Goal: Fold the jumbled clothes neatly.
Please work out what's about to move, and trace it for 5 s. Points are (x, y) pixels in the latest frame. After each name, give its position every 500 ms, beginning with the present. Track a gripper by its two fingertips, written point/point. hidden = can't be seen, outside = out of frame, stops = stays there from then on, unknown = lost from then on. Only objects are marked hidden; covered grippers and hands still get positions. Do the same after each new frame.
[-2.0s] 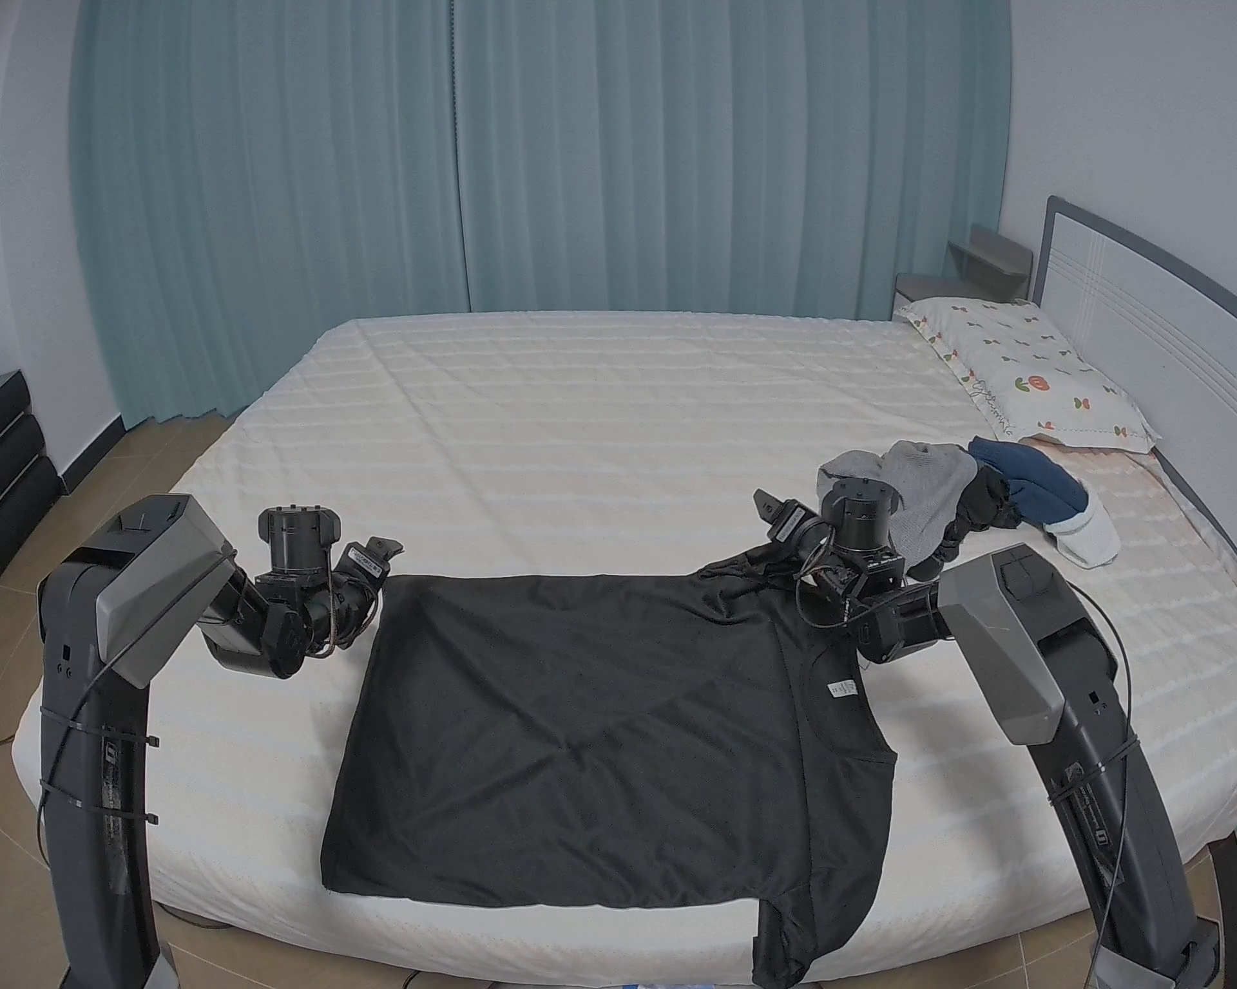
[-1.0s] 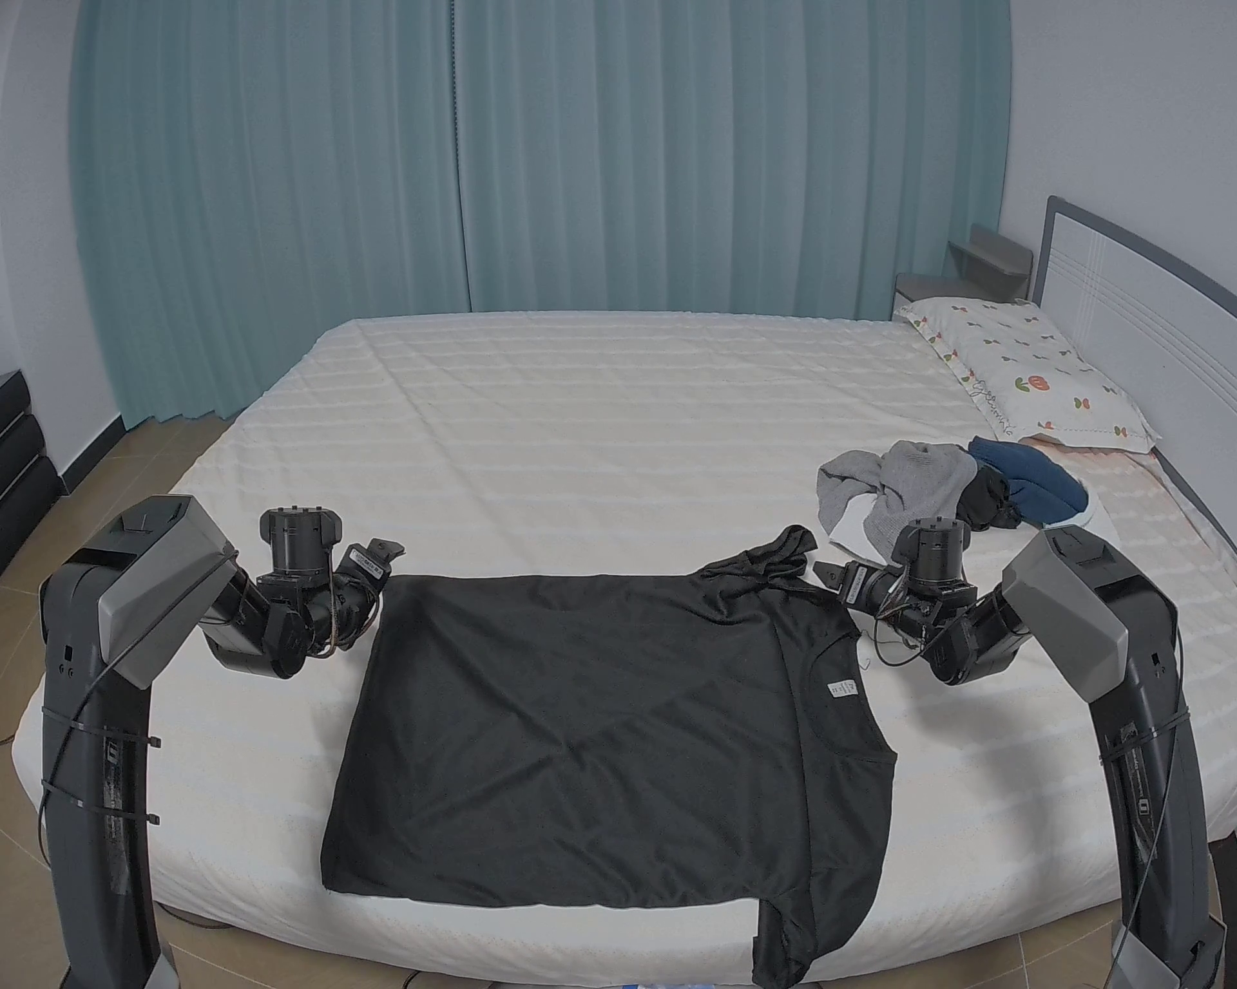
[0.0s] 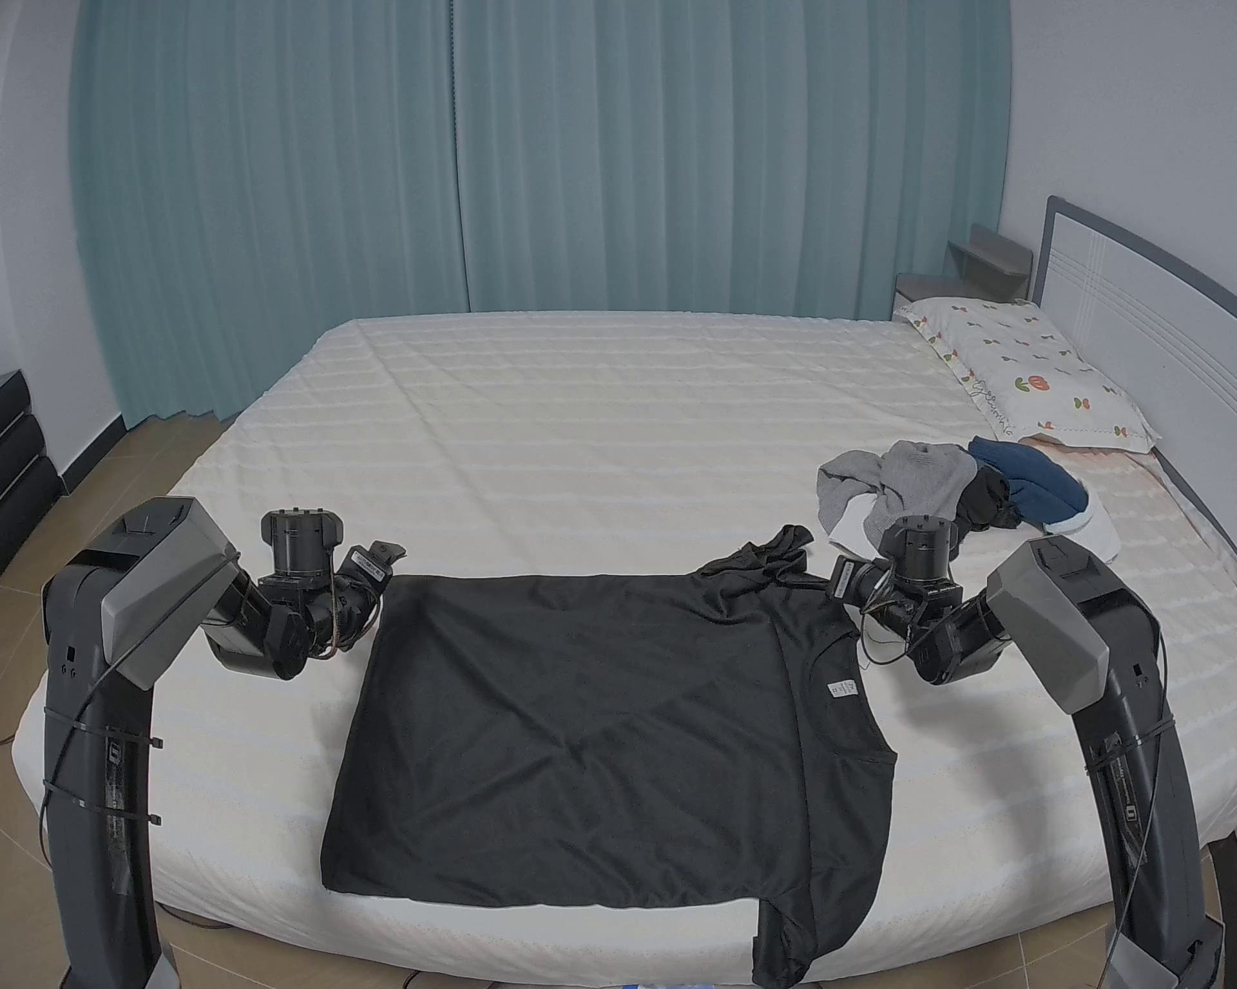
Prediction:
black T-shirt: (618, 738) (618, 738) (618, 738) (620, 737) (624, 734) (626, 732) (626, 734) (626, 705) (629, 669) (630, 655) (630, 655)
robot's left gripper: (365, 617)/(401, 555) (365, 620)/(401, 558) (365, 620)/(402, 558) (365, 620)/(402, 559) (364, 620)/(402, 560) (365, 621)/(402, 560) (362, 619)/(401, 556) (353, 654)/(396, 588) (330, 751)/(385, 696) (343, 790)/(403, 742) (362, 778)/(366, 775)
robot's right gripper: (846, 555)/(849, 556) (846, 551)/(859, 555) (810, 569)/(869, 587) (836, 586)/(839, 587) (867, 550)/(870, 551) (870, 547)/(874, 548) (851, 573)/(909, 596) (871, 636)/(930, 670) (856, 706)/(914, 742) (855, 724)/(912, 763) (851, 730)/(909, 768)

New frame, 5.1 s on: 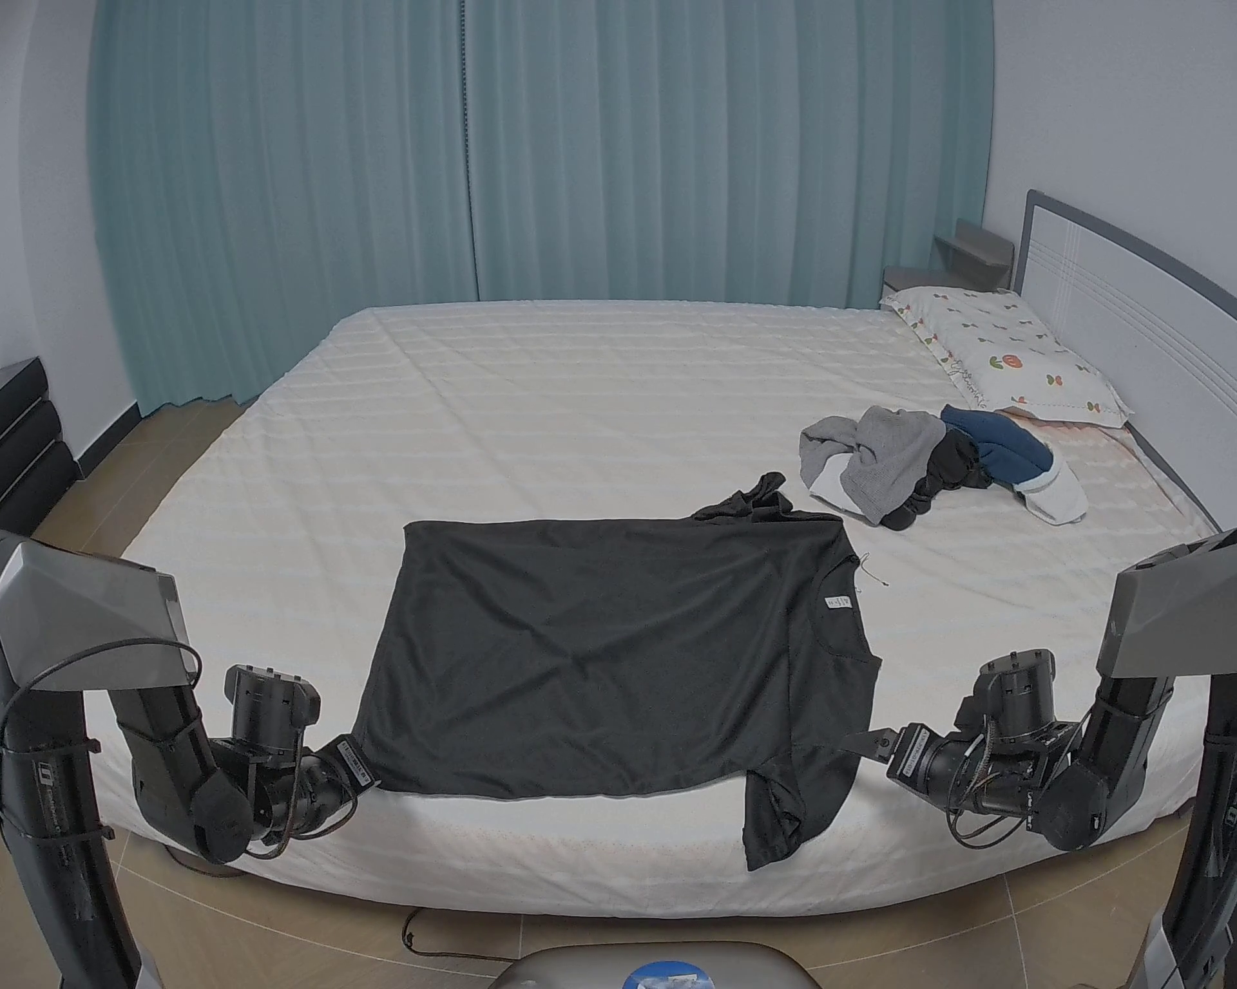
black T-shirt: (630, 655) (626, 651) (631, 655) (637, 660) (644, 674) stops
robot's left gripper: (356, 775)/(360, 773) (314, 751)/(317, 748) (309, 751)/(313, 748) (307, 772)/(311, 771) (314, 813)/(319, 812) (309, 830)/(340, 824) (291, 824)/(370, 807) (301, 819)/(377, 800) stops
robot's right gripper: (846, 735)/(904, 772) (828, 715)/(885, 752) (866, 748)/(869, 749) (914, 757)/(917, 759) (945, 764)/(948, 765) (929, 765)/(942, 768) (874, 790)/(936, 803) (855, 826)/(920, 822) (870, 833)/(902, 831) (896, 830)/(899, 830) (855, 827)/(919, 827)

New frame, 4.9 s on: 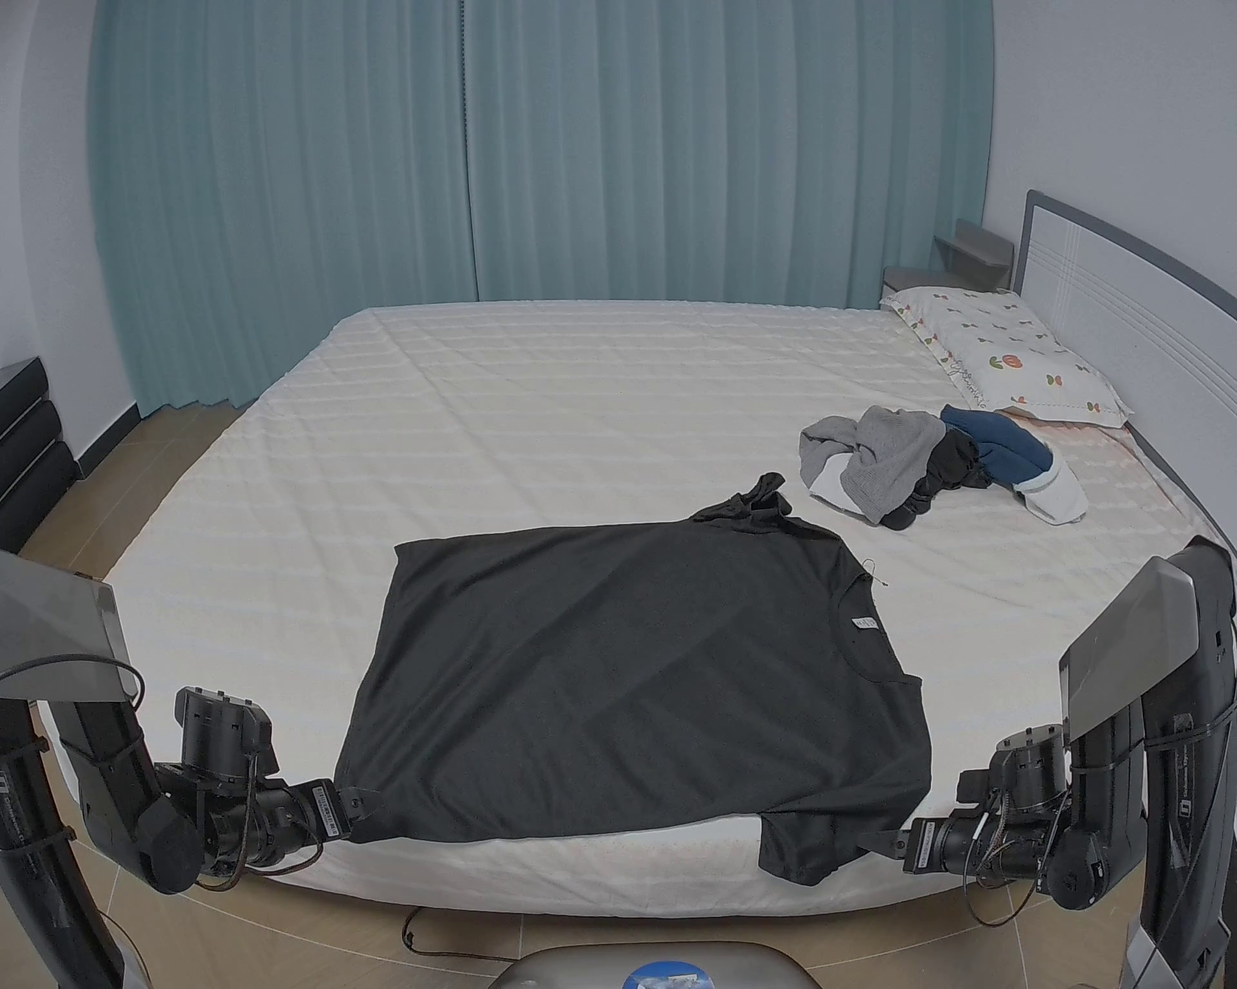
black T-shirt: (646, 682) (646, 682) (647, 682) (649, 681) (651, 680) (649, 682) (654, 683) (686, 686) (688, 722) (688, 749) (688, 749)
robot's left gripper: (301, 819)/(378, 800) (302, 818)/(379, 799) (302, 819)/(379, 800) (304, 823)/(380, 805) (304, 824)/(380, 806) (304, 804)/(380, 784) (305, 789)/(377, 761) (308, 784)/(379, 753) (317, 761)/(383, 722) (328, 688)/(389, 639) (369, 591)/(425, 541)
robot's right gripper: (863, 831)/(918, 830) (880, 814)/(892, 815) (902, 820)/(905, 820) (923, 793)/(926, 793) (921, 795)/(931, 794) (894, 799)/(958, 799) (895, 798)/(958, 799) (896, 789)/(958, 794) (896, 769)/(957, 778) (893, 743)/(945, 773) (890, 726)/(933, 769)

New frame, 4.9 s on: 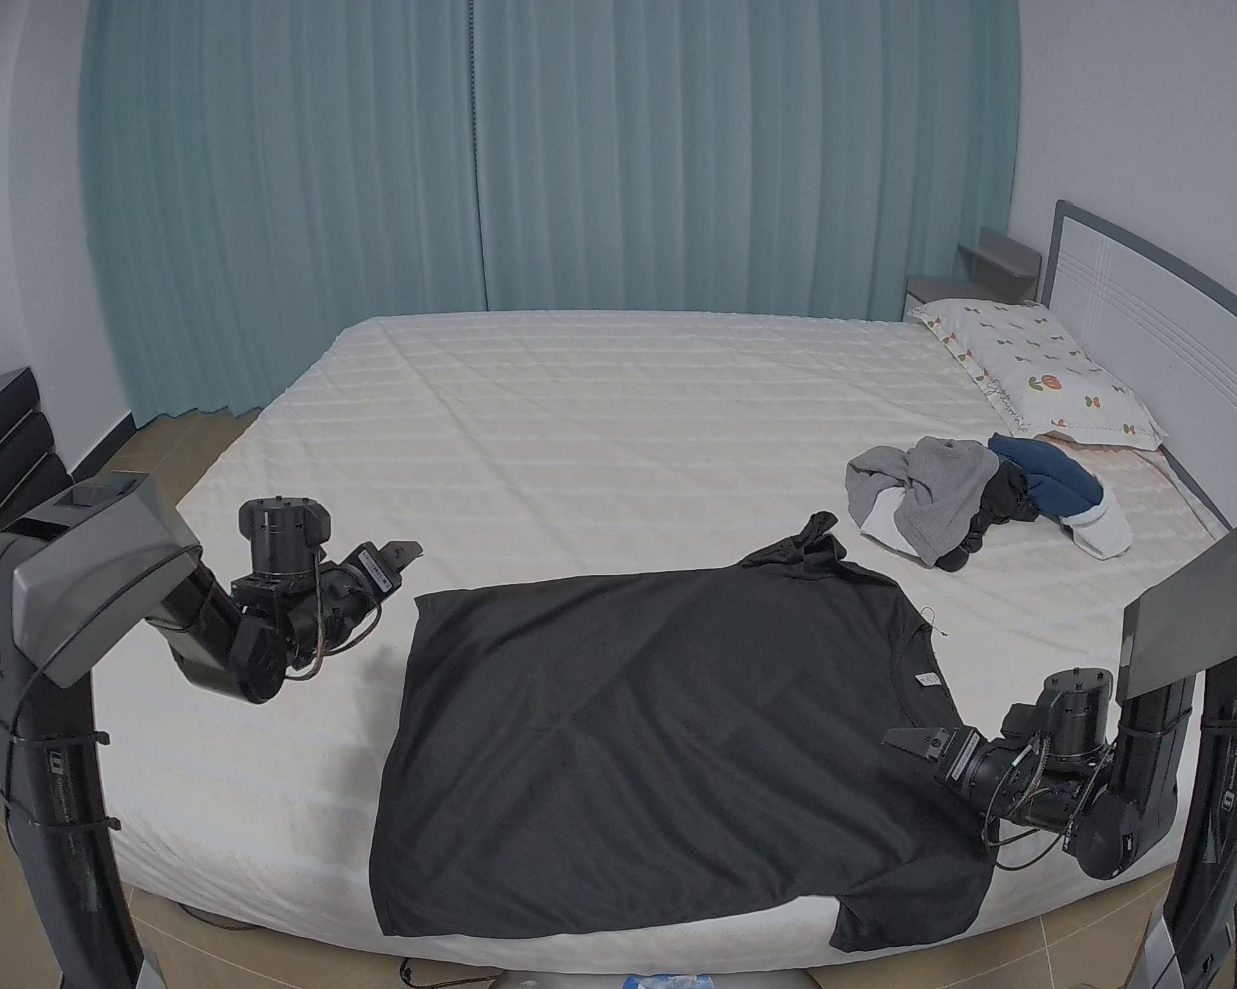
robot's left gripper: (361, 601)/(417, 551) (392, 595)/(443, 545) (405, 617)/(456, 569) (423, 582)/(426, 579) (404, 550)/(407, 547) (398, 556)/(402, 552) (375, 592)/(418, 538) (361, 597)/(397, 535) (350, 600)/(384, 536) stops
robot's right gripper: (891, 728)/(935, 769) (883, 727)/(921, 777) (878, 737)/(917, 786) (878, 737)/(917, 786) (879, 733)/(915, 784) (879, 731)/(916, 783) (890, 677)/(925, 731) (854, 567)/(913, 601) (820, 535)/(889, 546) (836, 550)/(862, 554) (870, 532)/(873, 533)

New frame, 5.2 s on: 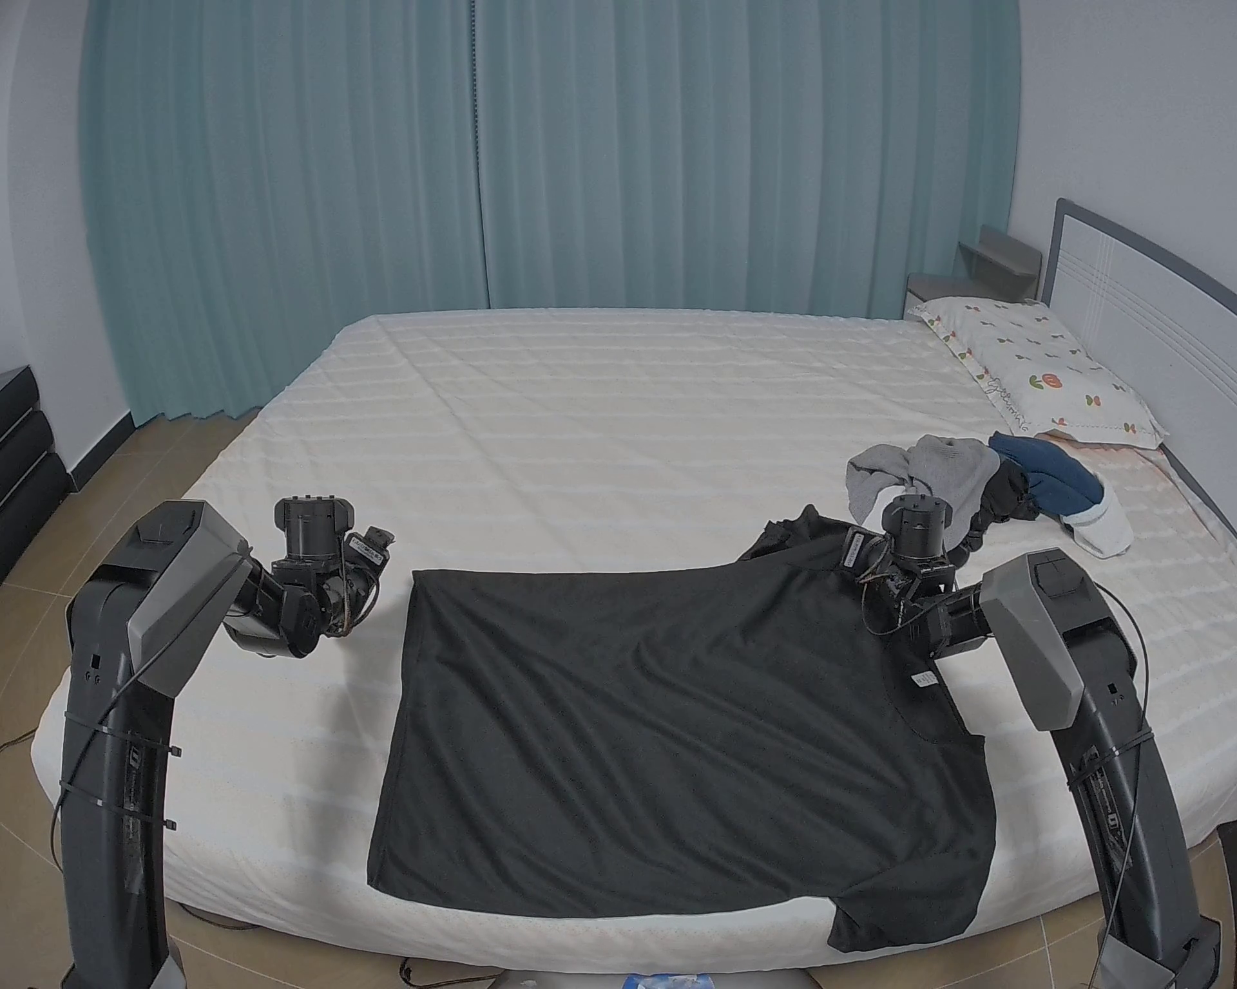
black T-shirt: (690, 736) (690, 736) (690, 736) (690, 736) (690, 736) (686, 727) (675, 705) (665, 689) (655, 693) stops
robot's left gripper: (354, 606)/(388, 541) (355, 607)/(390, 543) (355, 607)/(390, 544) (356, 608)/(394, 544) (355, 620)/(399, 555) (354, 730)/(403, 666) (362, 755)/(413, 693) (363, 763)/(417, 703) (328, 781)/(390, 733) (324, 823)/(385, 777) (338, 827)/(403, 785)
robot's right gripper: (870, 527)/(874, 528) (852, 504)/(911, 527) (872, 518)/(932, 542) (887, 553)/(948, 580) (899, 626)/(959, 660) (898, 682)/(947, 725) (896, 707)/(943, 752) (894, 712)/(941, 756) (894, 718)/(941, 761) stops

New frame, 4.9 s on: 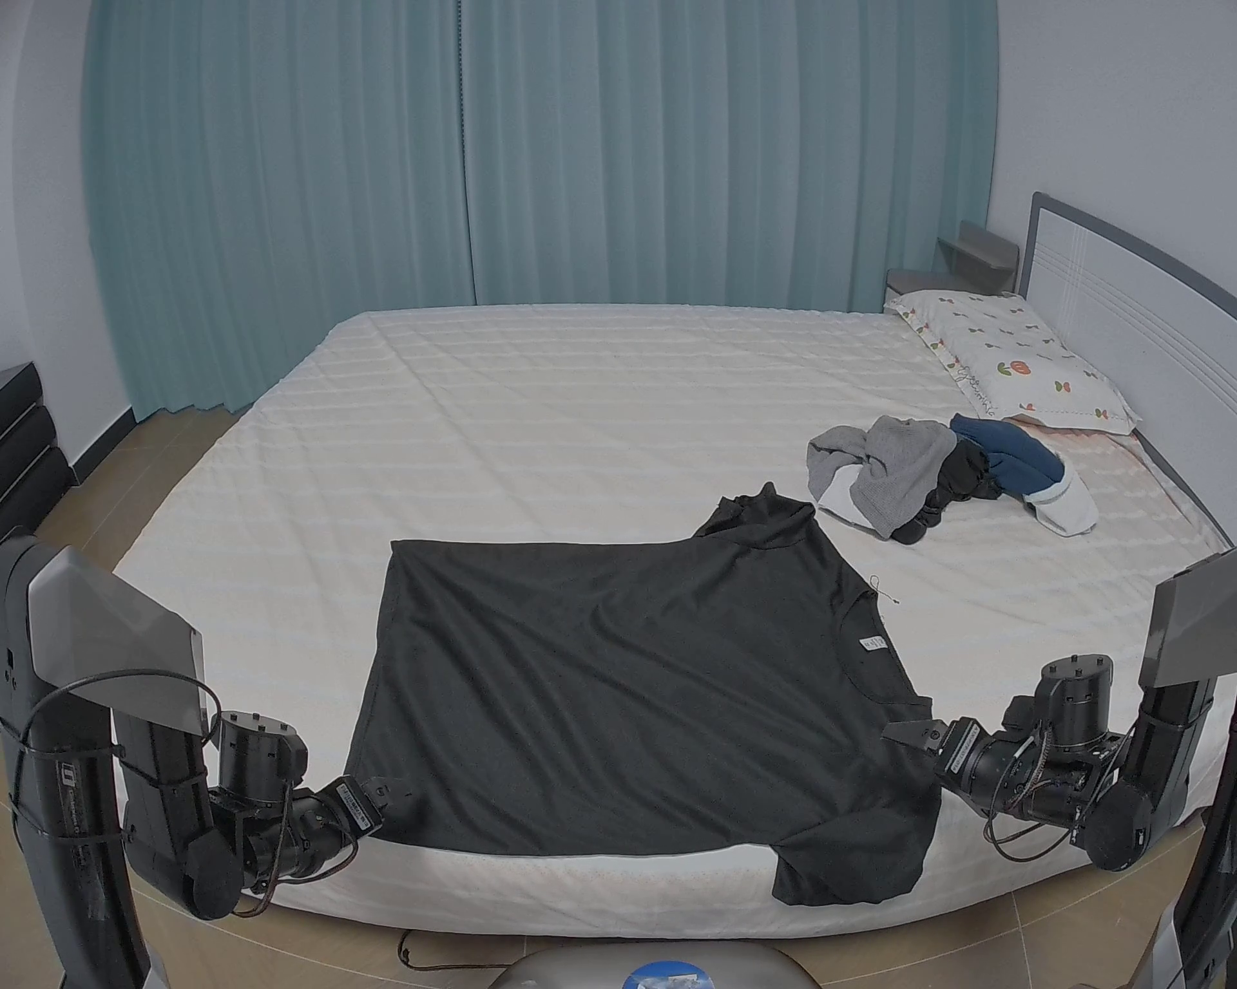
robot's left gripper: (338, 829)/(402, 787) (355, 821)/(359, 819) (342, 851)/(347, 848) (330, 857)/(335, 855) (326, 874)/(331, 872) (329, 870)/(334, 868) (320, 844)/(325, 842) (308, 825)/(312, 822) stops
robot's right gripper: (890, 723)/(937, 768) (889, 723)/(936, 768) (890, 724)/(937, 769) (890, 724)/(938, 769) (891, 732)/(940, 776) (889, 738)/(938, 781) (899, 761)/(954, 793) (884, 754)/(938, 786) (918, 732)/(923, 735) (917, 674)/(920, 676) (884, 666)/(932, 696)

